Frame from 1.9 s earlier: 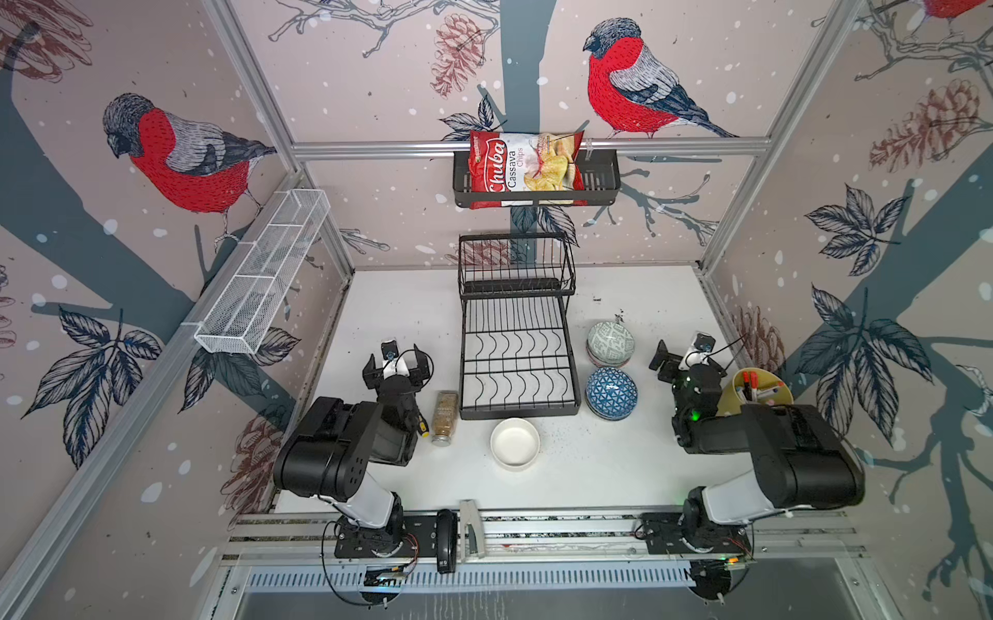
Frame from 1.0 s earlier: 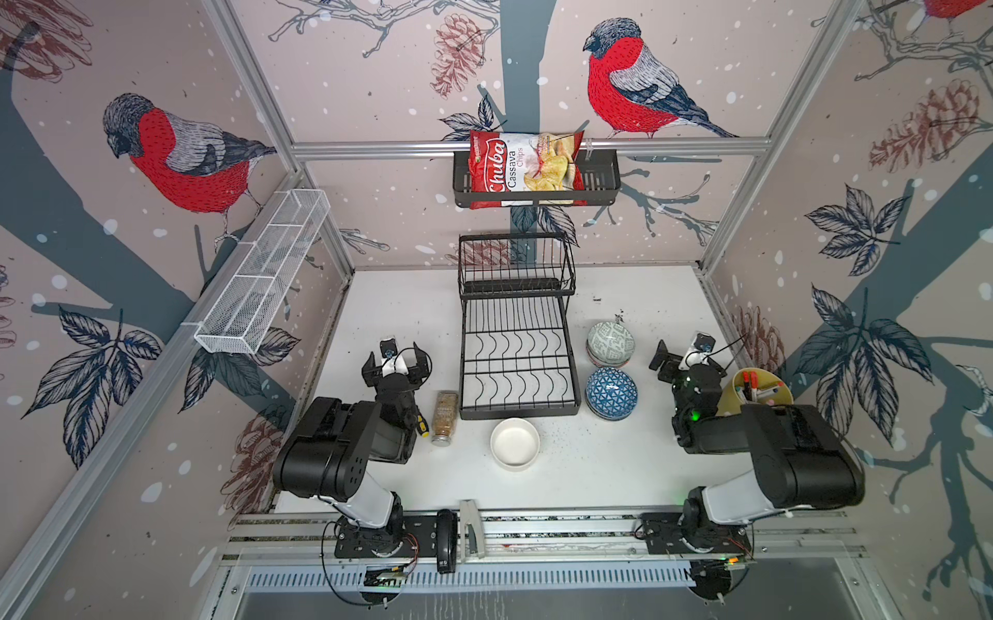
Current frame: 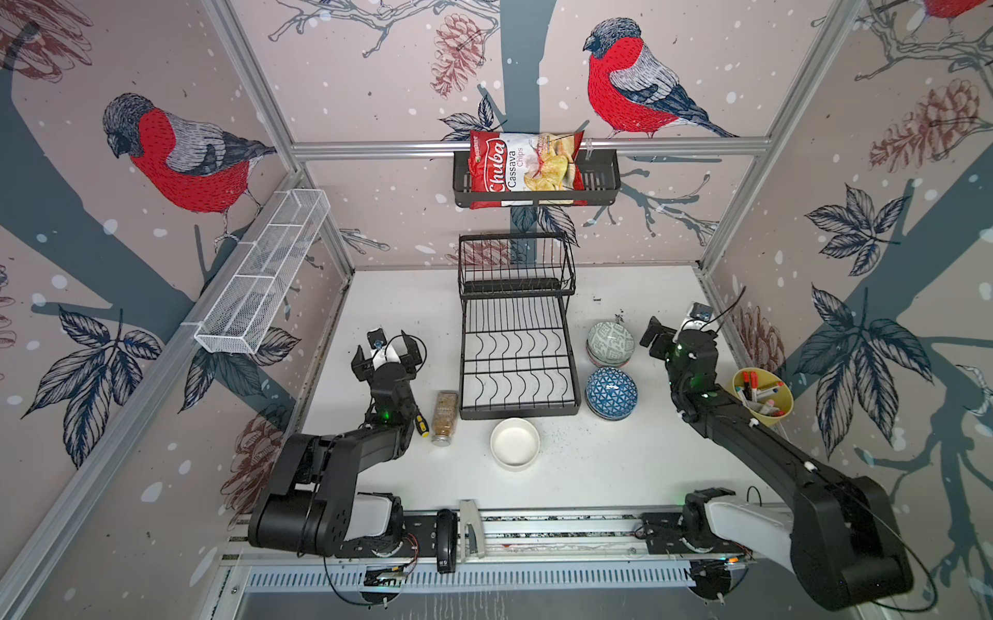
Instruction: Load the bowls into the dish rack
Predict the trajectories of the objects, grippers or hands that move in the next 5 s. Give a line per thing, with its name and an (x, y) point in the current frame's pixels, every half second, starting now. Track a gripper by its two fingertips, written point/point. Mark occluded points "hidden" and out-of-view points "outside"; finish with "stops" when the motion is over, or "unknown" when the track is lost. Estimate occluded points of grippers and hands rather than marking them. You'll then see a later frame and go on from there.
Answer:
white bowl: (515, 443) (515, 443) (515, 443) (515, 443) (515, 443) (514, 444) (516, 447) (519, 431) (516, 400) (512, 378) (512, 371)
robot's left gripper: (362, 345)/(402, 332) (387, 340)/(426, 327) (426, 380)/(464, 370) (465, 431)/(503, 428) (474, 443)/(503, 439) (488, 446)/(497, 445) (494, 446)/(498, 446) (505, 427)/(508, 428) (493, 393)/(496, 393) (499, 374)/(501, 374) (503, 371)/(506, 371)
robot's right gripper: (653, 319)/(693, 331) (618, 326)/(657, 335) (563, 352)/(601, 349) (568, 351)/(608, 352) (602, 342)/(641, 352) (592, 349)/(630, 357) (578, 354)/(616, 357) (568, 359)/(603, 357) (556, 364)/(587, 359) (525, 380)/(552, 371) (517, 376)/(538, 369)

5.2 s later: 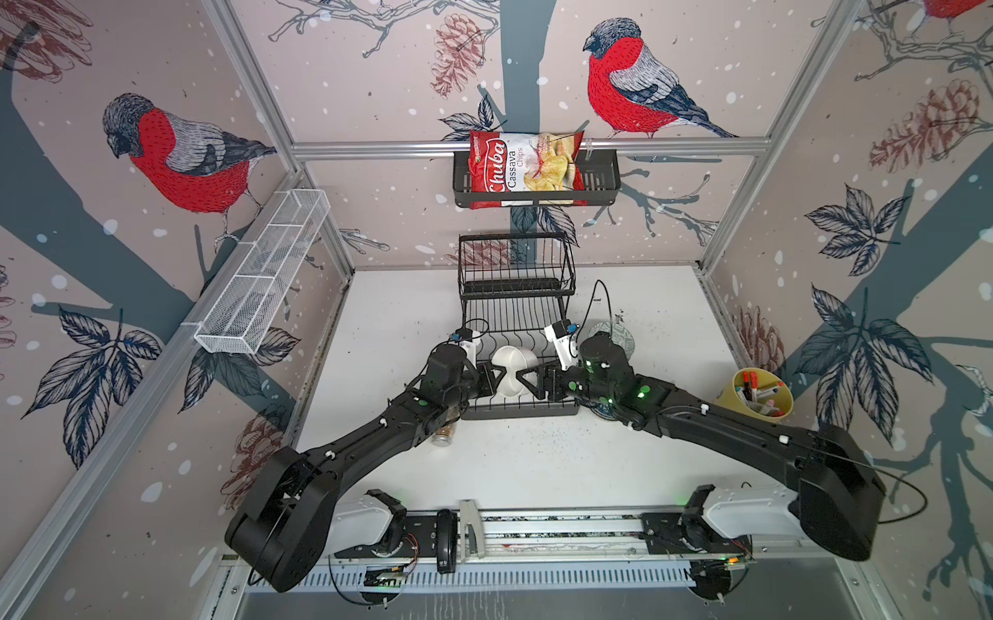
white bowl: (512, 370) (511, 370) (510, 370) (518, 366) (527, 343) (529, 328) (528, 319) (527, 315) (527, 313) stops
robot's left gripper: (504, 370)/(506, 370) (502, 371)/(504, 370) (500, 371)/(506, 370) (494, 367)/(519, 362) (462, 368)/(493, 362) (449, 378)/(482, 370) (445, 379)/(478, 371) (443, 382)/(477, 374) (443, 382)/(477, 374) stops
robot's right gripper: (517, 375)/(535, 369) (518, 373)/(532, 369) (515, 373)/(530, 368) (522, 367)/(539, 361) (525, 348)/(544, 341) (521, 334)/(538, 325) (525, 324)/(540, 314) (529, 317)/(542, 306) (530, 317)/(540, 306) (526, 324)/(538, 308) (521, 323)/(541, 302)

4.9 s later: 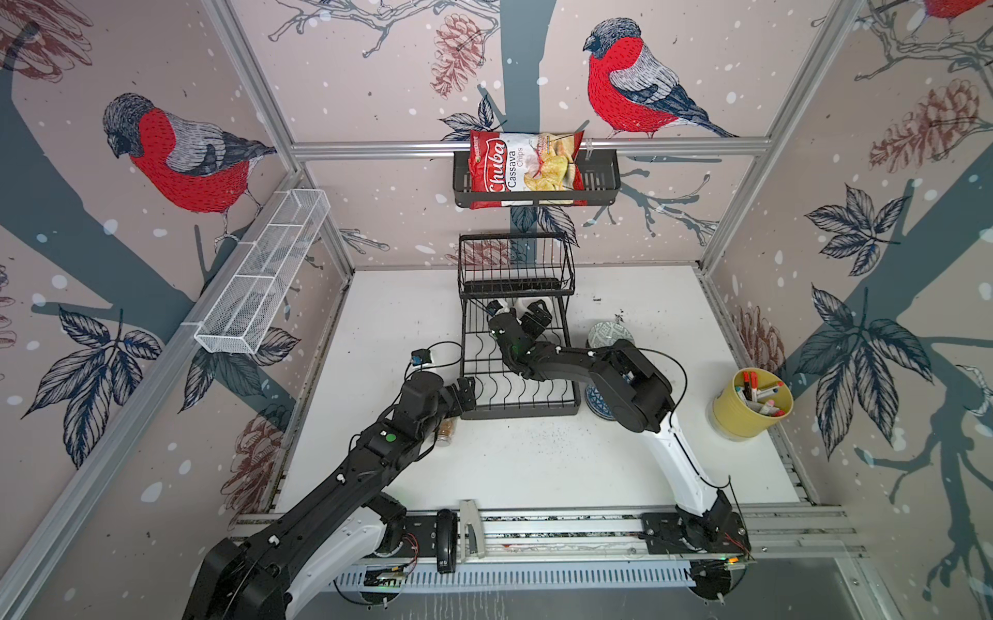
robot's left gripper: (439, 388)/(473, 380) (437, 390)/(471, 381) (436, 391)/(470, 383) (436, 393)/(470, 384) (436, 393)/(470, 384) (436, 395)/(470, 386) (439, 396)/(472, 387) (446, 391)/(479, 384) (480, 384)/(513, 383) (532, 371)/(564, 376) (568, 369)/(593, 377)
robot's right gripper: (522, 323)/(541, 302) (521, 325)/(543, 304) (518, 331)/(541, 311) (520, 322)/(546, 305) (526, 321)/(554, 305) (516, 332)/(546, 315) (507, 360)/(541, 342) (523, 362)/(560, 348) (581, 342)/(622, 344) (629, 351)/(670, 363) (643, 357)/(683, 372)

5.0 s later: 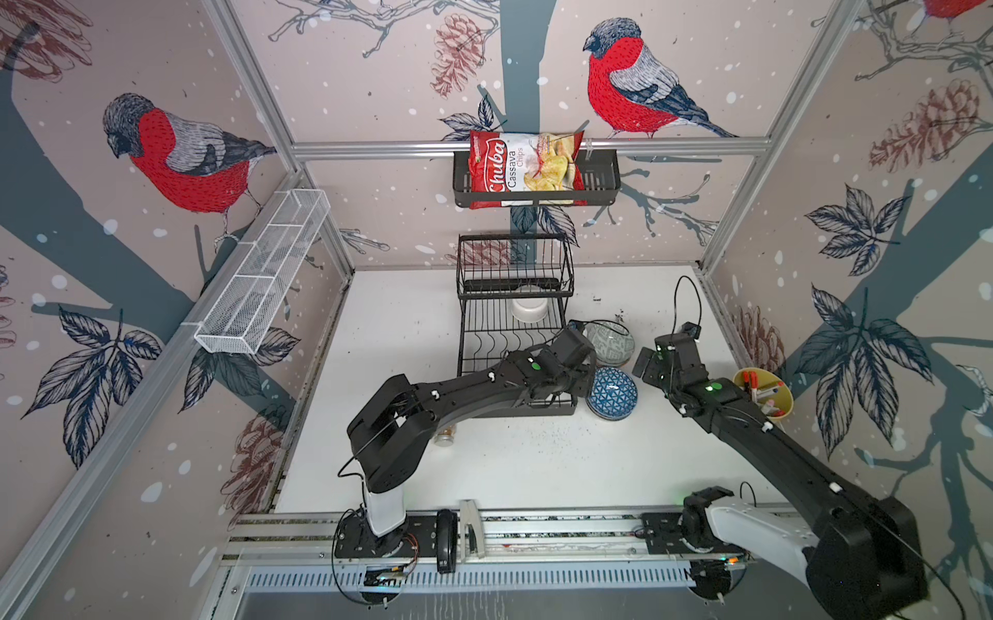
blue patterned bowl: (611, 394) (611, 394) (611, 393) (612, 393) (613, 395) (614, 395) (605, 387) (580, 377) (550, 370) (532, 370) (526, 370)
robot's left gripper: (569, 371)/(594, 378) (578, 380)/(598, 387) (585, 379)/(595, 383) (588, 382)/(593, 384) (592, 382)/(594, 383) (593, 381)/(595, 382) (589, 377)/(591, 378) (557, 368)/(559, 369) (523, 365)/(525, 365) (505, 366)/(507, 366) (501, 366)/(503, 366)
robot's right gripper: (643, 358)/(683, 373) (638, 362)/(678, 376) (638, 361)/(677, 375) (638, 362)/(677, 375) (638, 362)/(677, 376) (636, 360)/(675, 373) (633, 349)/(671, 362) (612, 344)/(649, 352) (572, 349)/(608, 350) (544, 361)/(578, 357) (537, 365)/(567, 361)

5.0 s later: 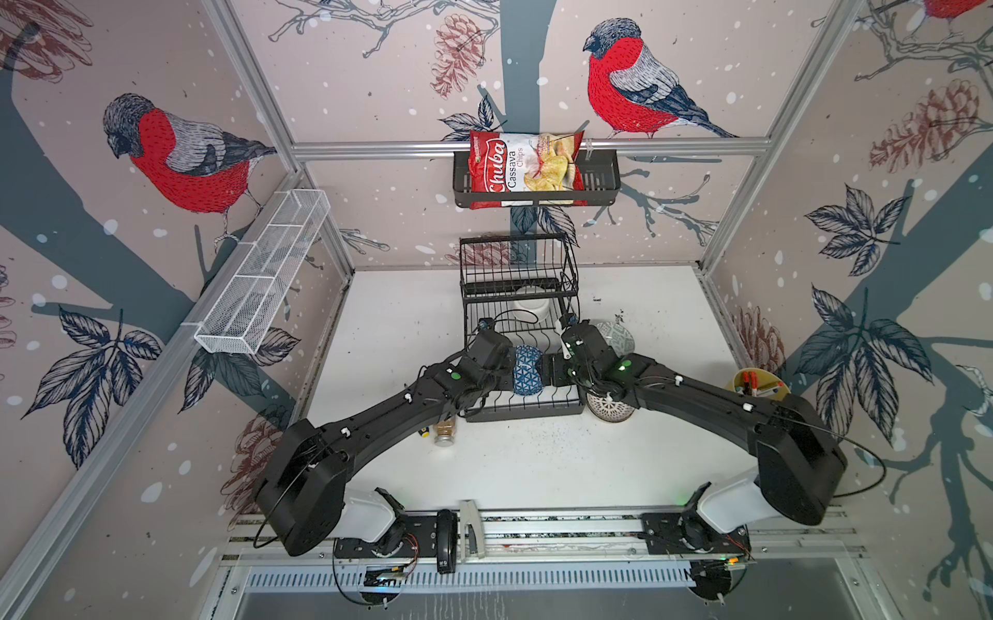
blue patterned bowl: (526, 370) (526, 370) (526, 370) (524, 372) (524, 372) (524, 371) (527, 365) (529, 355) (535, 344) (535, 336) (536, 332)
robot's left gripper: (501, 366)/(503, 366) (500, 368)/(502, 368) (500, 368)/(502, 368) (500, 369)/(501, 369) (499, 369)/(501, 369) (499, 369)/(501, 369) (479, 368)/(512, 366) (452, 375)/(489, 368) (446, 376)/(482, 368) stops
robot's right gripper: (537, 365)/(567, 361) (536, 365)/(555, 362) (536, 364)/(545, 362) (536, 364)/(542, 363) (538, 366)/(541, 366) (539, 366)/(542, 365) (545, 359)/(548, 358) (553, 346)/(556, 345) (561, 337)/(563, 337) (557, 329)/(560, 328) (557, 327)/(560, 327)

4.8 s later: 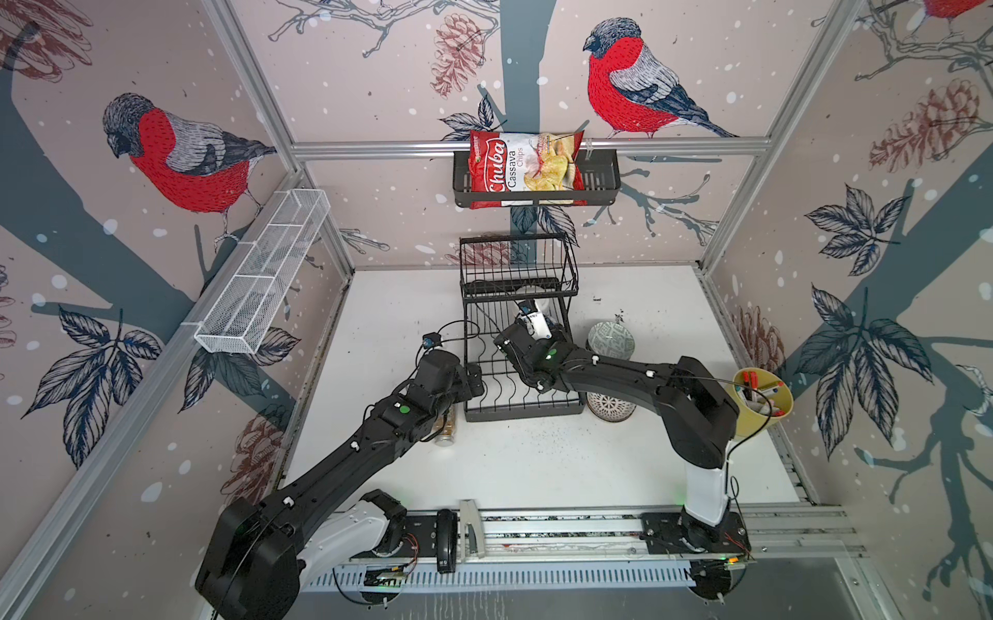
robot's right gripper: (556, 327)/(559, 326) (559, 324)/(561, 323) (558, 321)/(561, 320) (558, 320)/(560, 319) (558, 318)/(560, 317) (555, 318)/(557, 317) (550, 323)/(551, 322) (542, 326)/(546, 324) (535, 329)/(545, 323) (527, 330)/(550, 318) (527, 337)/(554, 325)

